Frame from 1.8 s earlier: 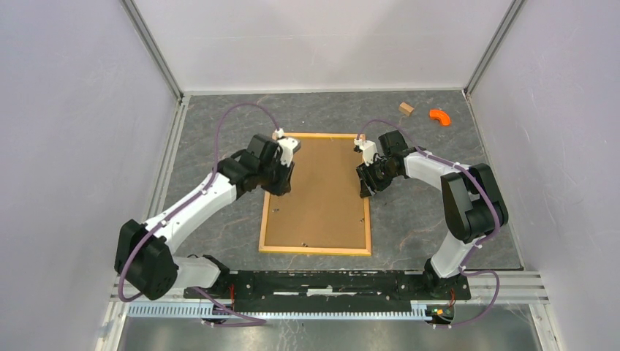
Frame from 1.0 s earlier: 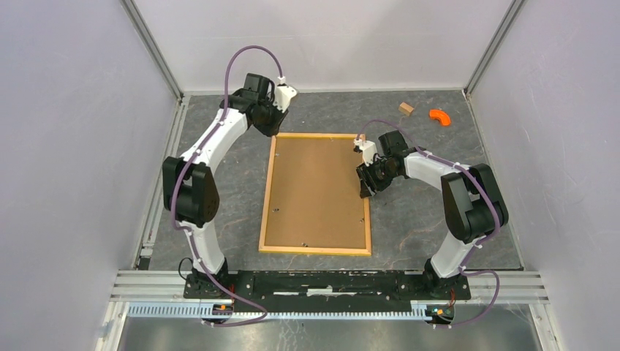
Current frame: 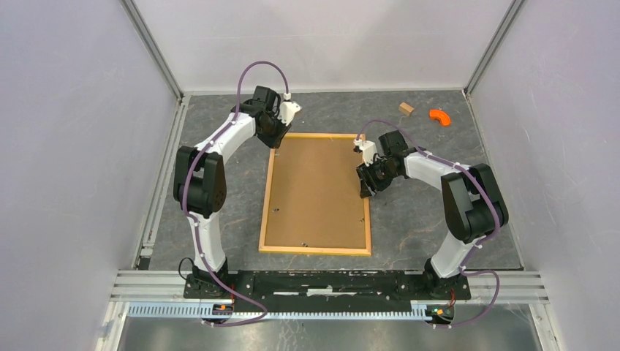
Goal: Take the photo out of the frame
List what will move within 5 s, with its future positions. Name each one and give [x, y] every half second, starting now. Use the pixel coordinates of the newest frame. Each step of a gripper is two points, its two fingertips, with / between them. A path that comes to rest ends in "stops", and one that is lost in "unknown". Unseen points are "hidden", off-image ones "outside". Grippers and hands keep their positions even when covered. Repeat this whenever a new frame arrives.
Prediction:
robot's left gripper: [276, 144]/[279, 147] [276, 142]/[279, 145] [274, 145]/[277, 148] [273, 150]/[276, 153] [273, 152]/[276, 155] [282, 167]/[284, 171] [274, 160]/[277, 164] [273, 154]/[276, 158] [277, 151]/[280, 154] [281, 149]/[284, 151] [271, 151]/[274, 153]
robot's right gripper: [361, 196]/[368, 190] [361, 196]/[368, 190] [361, 196]/[368, 190] [361, 196]/[368, 190] [361, 196]/[368, 190] [362, 195]/[368, 190] [362, 195]/[368, 190] [362, 195]/[368, 190] [362, 195]/[368, 190] [363, 192]/[373, 183] [346, 134]/[355, 118]

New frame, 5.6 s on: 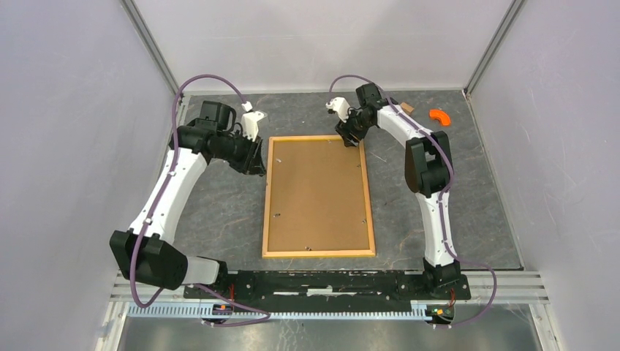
wooden picture frame: [318, 195] [323, 188] [327, 181] [321, 167] [318, 168] [318, 169] [318, 169] [316, 171] stops
robot's left gripper: [262, 169]/[265, 172] [257, 175]/[261, 177] [260, 176]/[264, 179] [263, 180]/[266, 183] [262, 177]/[265, 180] [261, 157]/[264, 160] [256, 153]/[261, 155] [257, 149]/[261, 150] [256, 155]/[260, 156] [257, 160]/[261, 161] [265, 162]/[269, 163]
robot's right gripper: [346, 145]/[351, 133] [349, 139]/[351, 135] [380, 140]/[384, 138] [388, 170]/[392, 169] [381, 185]/[394, 182] [377, 157]/[390, 153] [373, 161]/[381, 158] [374, 170]/[380, 168] stops

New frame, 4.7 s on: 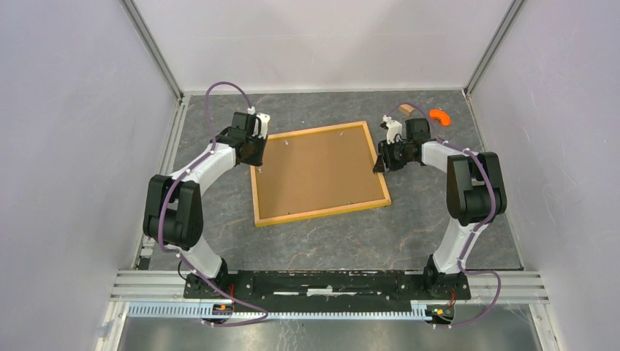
wooden picture frame: [316, 172] [315, 175] [315, 178] [315, 178] [314, 178] [317, 171] [321, 172] [322, 181] stops
robot's left gripper: [258, 160]/[262, 162] [266, 161]/[270, 162] [255, 156]/[259, 157] [252, 158]/[256, 158] [252, 160]/[256, 161] [252, 160]/[256, 161] [250, 157]/[254, 158] [251, 154]/[255, 154] [278, 151]/[281, 151] [290, 148]/[292, 147] [289, 155]/[292, 155]
robot's right gripper: [374, 171]/[380, 169] [374, 193]/[382, 189] [352, 138]/[362, 123] [334, 137]/[346, 121] [333, 138]/[338, 131] [347, 135]/[347, 135] [378, 161]/[378, 161] [373, 180]/[377, 180] [326, 164]/[337, 144] [299, 176]/[302, 161] [295, 166]/[295, 166]

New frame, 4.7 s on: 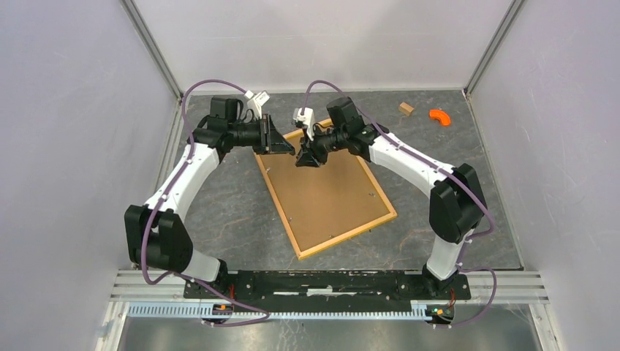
robot's left gripper: [292, 150]/[294, 150] [287, 164]/[292, 163] [288, 166]/[295, 164] [292, 164]/[294, 164] [268, 157]/[271, 158] [261, 154]/[265, 155] [263, 157]/[266, 158] [262, 159]/[266, 161] [265, 164]/[268, 166] [270, 163]/[272, 164] [277, 161]/[280, 162]
robot's right gripper: [296, 164]/[297, 158] [296, 165]/[296, 165] [296, 169]/[296, 169] [296, 174]/[296, 170] [342, 155]/[350, 144] [364, 178]/[375, 171] [369, 187]/[378, 180] [368, 189]/[377, 183] [368, 190]/[377, 184] [368, 191]/[376, 184] [366, 198]/[374, 192]

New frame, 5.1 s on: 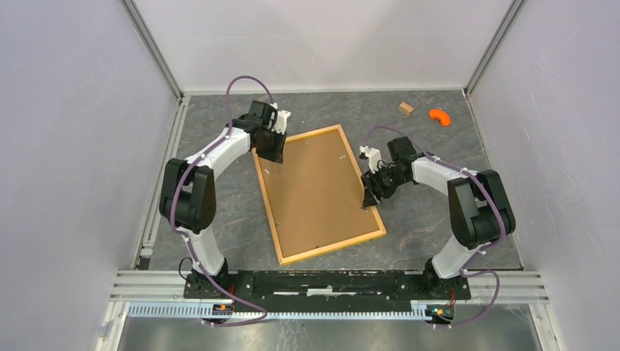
orange-handled screwdriver: hidden hidden [244, 180] [255, 182] [266, 166] [272, 146] [275, 127] [284, 123] hidden hidden hidden
robot's left gripper: [278, 160]/[281, 161] [233, 162]/[236, 161] [244, 183]/[247, 183] [253, 187]/[256, 186] [271, 167]/[274, 166] [261, 146]/[264, 145] [280, 132]/[282, 132] [292, 133]/[294, 132] [279, 146]/[295, 146] [286, 163]/[297, 161] [291, 163]/[294, 163]
robot's right gripper: [363, 205]/[371, 198] [360, 200]/[367, 192] [366, 199]/[373, 191] [366, 204]/[373, 197] [367, 205]/[374, 198] [362, 192]/[370, 184] [296, 153]/[304, 135] [293, 148]/[295, 142] [302, 156]/[302, 156] [295, 166]/[295, 166] [298, 168]/[298, 168]

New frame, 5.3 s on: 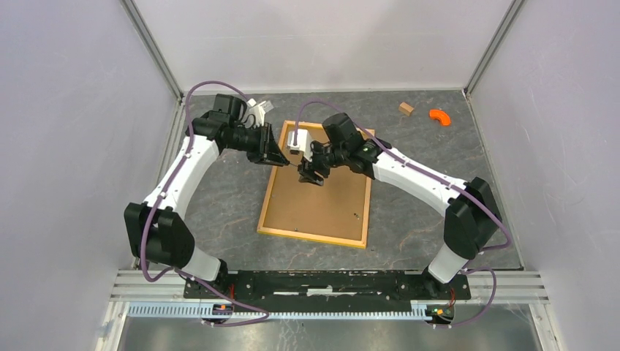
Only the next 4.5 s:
robot's left gripper: [284, 163]/[287, 163] [264, 182]/[267, 184] [268, 184]/[271, 186] [269, 186]/[272, 189] [269, 188]/[272, 190] [268, 191]/[271, 193] [270, 192]/[272, 194] [271, 193]/[274, 195] [292, 201]/[295, 202] [281, 195]/[284, 197]
robot's right gripper: [300, 179]/[302, 161] [333, 228]/[333, 207] [339, 237]/[339, 218] [346, 240]/[346, 221] [347, 240]/[348, 222] [347, 240]/[348, 222] [346, 239]/[347, 222] [342, 239]/[343, 221] [340, 238]/[341, 221] [345, 241]/[342, 221]

